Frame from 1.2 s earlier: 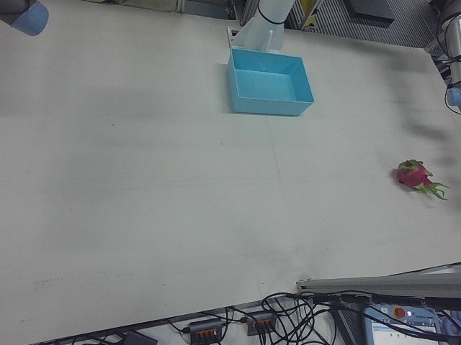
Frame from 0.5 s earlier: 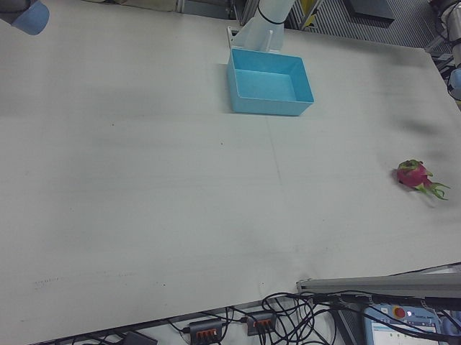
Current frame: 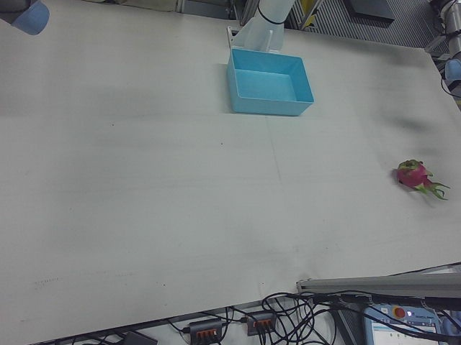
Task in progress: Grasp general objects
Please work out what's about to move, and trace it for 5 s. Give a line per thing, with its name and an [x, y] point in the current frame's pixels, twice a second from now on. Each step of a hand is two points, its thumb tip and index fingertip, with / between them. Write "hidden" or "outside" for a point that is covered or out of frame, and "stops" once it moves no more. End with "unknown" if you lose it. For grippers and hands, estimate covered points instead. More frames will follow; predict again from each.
pink dragon fruit: [416, 177] [416, 177] [416, 177] [416, 177] [416, 177] [416, 177] [416, 177] [416, 177] [416, 178] [415, 168] [414, 157]
white robot hand: outside outside [434, 172]/[444, 196] [427, 174]/[437, 196] [421, 175]/[430, 196] [414, 177]/[422, 196] [407, 178]/[414, 198] [401, 179]/[408, 197] [400, 175]/[407, 187] [399, 163]/[405, 175] [398, 150]/[403, 163]

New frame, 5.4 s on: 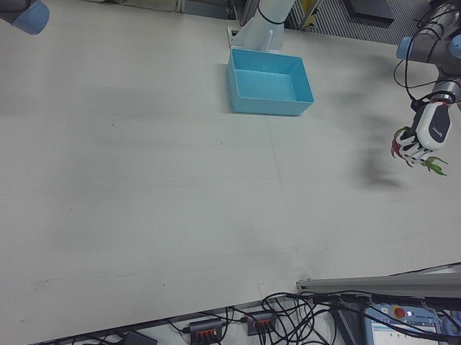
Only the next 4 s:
pink dragon fruit: [413, 147] [376, 114] [339, 81] [303, 47] [289, 54] [277, 64] [265, 74] [261, 77] [257, 80]
white robot hand: [398, 139]/[401, 152] [366, 103]/[367, 110] [334, 67]/[333, 68] [303, 31]/[299, 26] [298, 25]/[293, 19] [295, 21]/[288, 15] [295, 19]/[286, 13] [327, 42]/[318, 37] [352, 60]/[344, 57]

